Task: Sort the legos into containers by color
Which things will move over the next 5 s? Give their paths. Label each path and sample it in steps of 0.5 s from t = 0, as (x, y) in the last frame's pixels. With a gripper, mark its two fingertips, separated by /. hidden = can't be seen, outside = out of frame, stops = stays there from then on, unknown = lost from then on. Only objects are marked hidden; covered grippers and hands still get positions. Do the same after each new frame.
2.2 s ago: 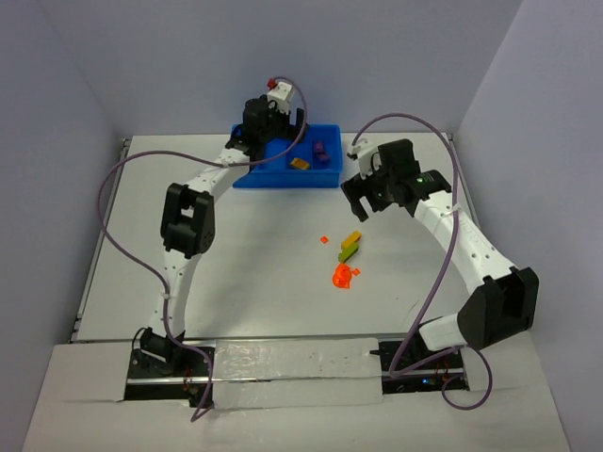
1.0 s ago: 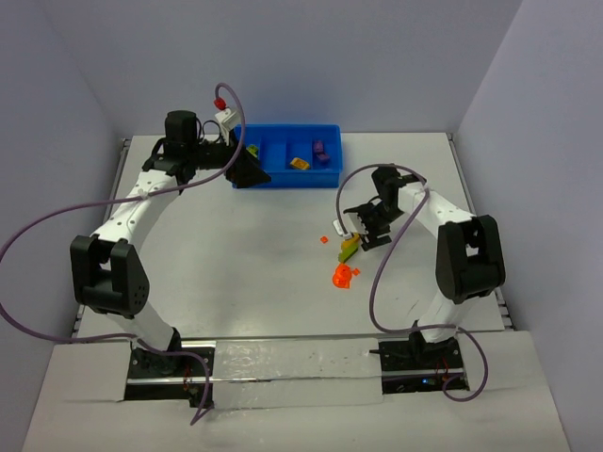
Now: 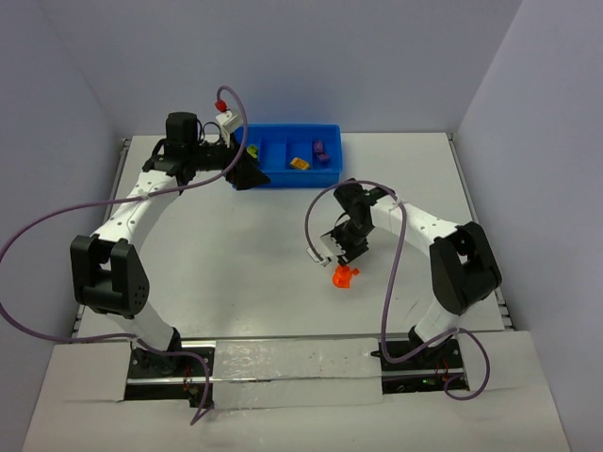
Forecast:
yellow lego brick: hidden hidden hidden (351, 239) (351, 240) (339, 227) (307, 169) (320, 148) (307, 144) (301, 148) (295, 154)
long green lego brick: hidden hidden (349, 252) (349, 252) (349, 252) (335, 238) (305, 177) (311, 151) (296, 146) (290, 150) (285, 158)
robot's left gripper: (260, 164)/(270, 179) (259, 168)/(270, 183) (258, 167)/(270, 183) (258, 167)/(269, 182) (257, 167)/(269, 183) (254, 175)/(267, 189) (244, 177)/(261, 186) (246, 179)/(260, 188) (258, 168)/(270, 172) (271, 158)/(281, 161) (275, 152)/(283, 153)
robot's right gripper: (347, 258)/(337, 246) (346, 261)/(336, 249) (360, 256)/(346, 238) (362, 241)/(352, 226) (358, 241)/(351, 231) (350, 233)/(347, 226) (323, 184)/(328, 177) (327, 162)/(334, 157) (314, 158)/(321, 153) (306, 165)/(313, 159) (300, 169)/(306, 163)

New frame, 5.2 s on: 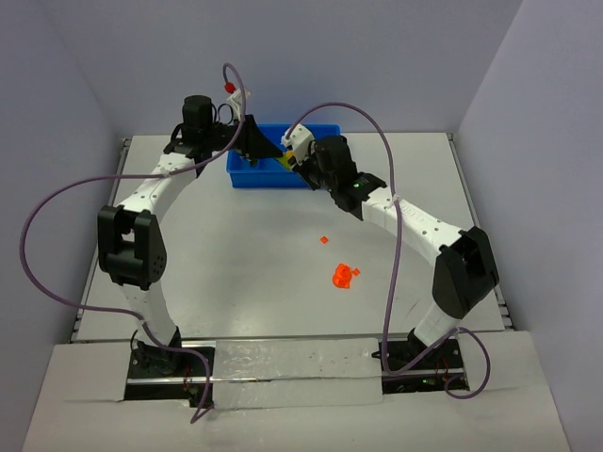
yellow lego brick: (293, 156) (294, 145) (292, 122) (289, 136) (289, 140) (297, 147) (302, 152) stops
long green lego brick: (284, 161) (280, 168) (257, 166) (226, 148) (221, 143) (230, 134) (239, 132) (246, 144) (243, 148) hidden hidden
robot's left gripper: (278, 152)/(282, 152) (274, 157)/(277, 158) (250, 158)/(255, 158) (217, 141)/(223, 140) (211, 135)/(217, 134) (211, 128)/(218, 127) (235, 126)/(243, 126) (238, 131)/(246, 132) (239, 126)/(261, 133) (280, 169)/(290, 184) (263, 163)/(279, 177)
robot's right gripper: (300, 170)/(307, 163) (303, 160)/(310, 154) (297, 131)/(304, 126) (293, 147)/(299, 144) (294, 150)/(300, 147) (283, 150)/(306, 140) (300, 121)/(328, 108) (339, 157)/(366, 146) (353, 154)/(380, 144) (363, 222)/(378, 204) (344, 273)/(354, 258)

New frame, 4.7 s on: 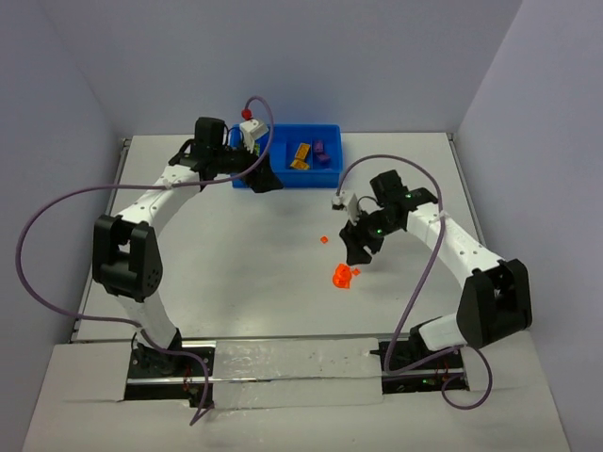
round orange lego piece: (343, 271) (343, 271) (343, 271) (343, 271) (343, 271) (341, 263) (325, 213) (294, 144) (272, 146) (272, 157) (269, 168)
robot's left gripper: (270, 172)/(283, 185) (261, 163)/(278, 177) (260, 164)/(277, 177) (259, 164)/(277, 177) (258, 163)/(276, 177) (258, 163)/(276, 176) (230, 150)/(251, 159) (213, 146)/(236, 153) (210, 153)/(233, 159) (209, 154)/(233, 160) (215, 153)/(237, 162)
robot's right gripper: (348, 263)/(355, 247) (342, 275)/(355, 262) (339, 272)/(352, 258) (339, 274)/(350, 259) (341, 274)/(347, 265) (342, 275)/(346, 268) (321, 208)/(326, 201) (291, 146)/(299, 141) (264, 149)/(272, 144) (267, 156)/(277, 149) (263, 155)/(285, 142)

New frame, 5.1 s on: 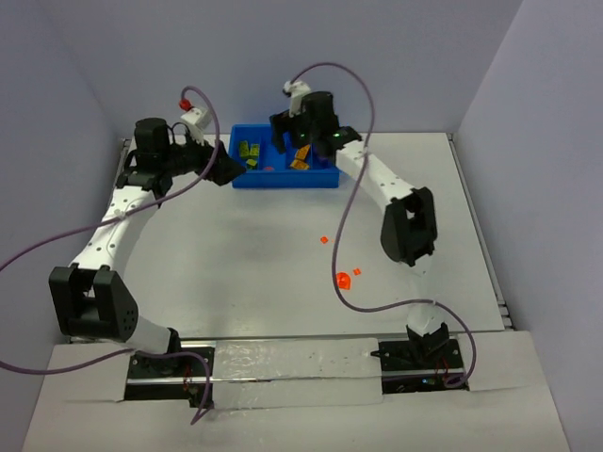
round orange lego piece: (342, 281) (342, 281) (342, 281) (342, 281) (342, 281) (342, 281) (342, 281) (343, 282) (345, 282) (324, 238) (289, 166)
robot's left gripper: (228, 157)/(247, 169) (323, 226)/(324, 250) (328, 262)/(328, 288) (327, 265)/(326, 292) (340, 259)/(339, 286) (344, 271)/(341, 295) (344, 271)/(342, 293) (344, 274)/(342, 291) (347, 275)/(346, 286) (332, 249)/(333, 258) (283, 153)/(290, 159)
robot's right gripper: (274, 141)/(298, 130) (379, 146)/(409, 141) (393, 183)/(423, 178) (388, 202)/(417, 198) (390, 196)/(419, 194) (393, 191)/(421, 191) (392, 192)/(420, 191) (392, 192)/(420, 191) (392, 192)/(420, 192) stops

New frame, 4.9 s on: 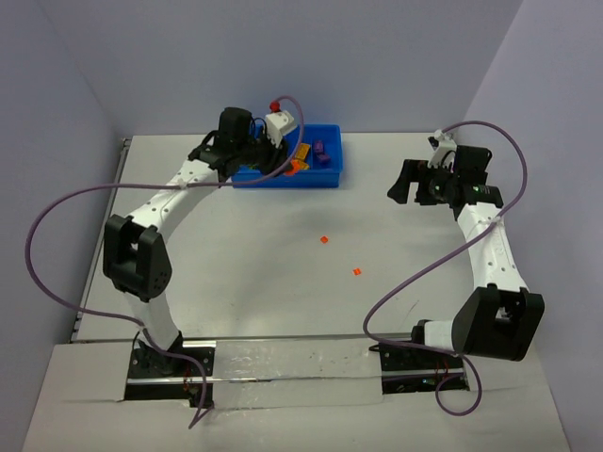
round orange lego piece: (291, 168) (279, 153) (276, 155) hidden (273, 162) (273, 162) (273, 162) (273, 162) hidden (273, 162) (273, 162)
robot's left gripper: (287, 162)/(293, 168) (274, 148)/(282, 152) (266, 142)/(281, 151) (267, 145)/(286, 156) (312, 225)/(326, 239) (318, 231)/(331, 242) (321, 235)/(331, 243) (324, 238)/(329, 243) (313, 221)/(315, 223) (269, 129)/(273, 131) (270, 152)/(273, 153)

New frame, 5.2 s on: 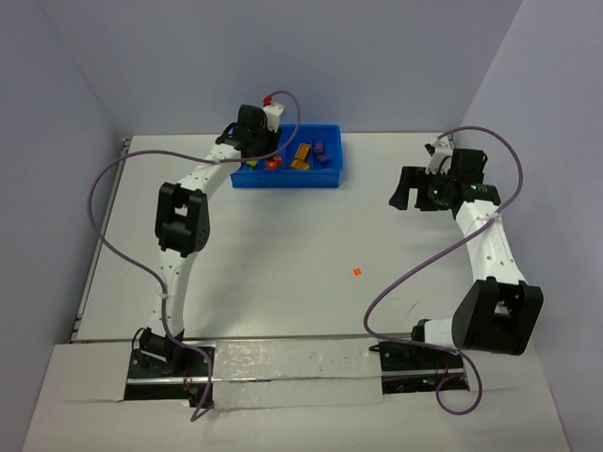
robot's left gripper: (268, 150)/(276, 153) (266, 139)/(281, 145) (257, 124)/(274, 137) (224, 140)/(243, 148) (223, 135)/(243, 144) (222, 135)/(242, 144) (221, 135)/(242, 144) (220, 134)/(241, 143) (220, 133)/(242, 142) (218, 132)/(242, 142) (197, 130)/(225, 136)
robot's right gripper: (391, 201)/(418, 202) (384, 214)/(408, 209) (366, 271)/(370, 253) (353, 273)/(361, 266) (352, 274)/(368, 266) (351, 268)/(366, 261) (349, 272)/(363, 266) (350, 271)/(361, 267) (351, 272)/(357, 270) (344, 260)/(348, 259) (300, 145)/(303, 144)

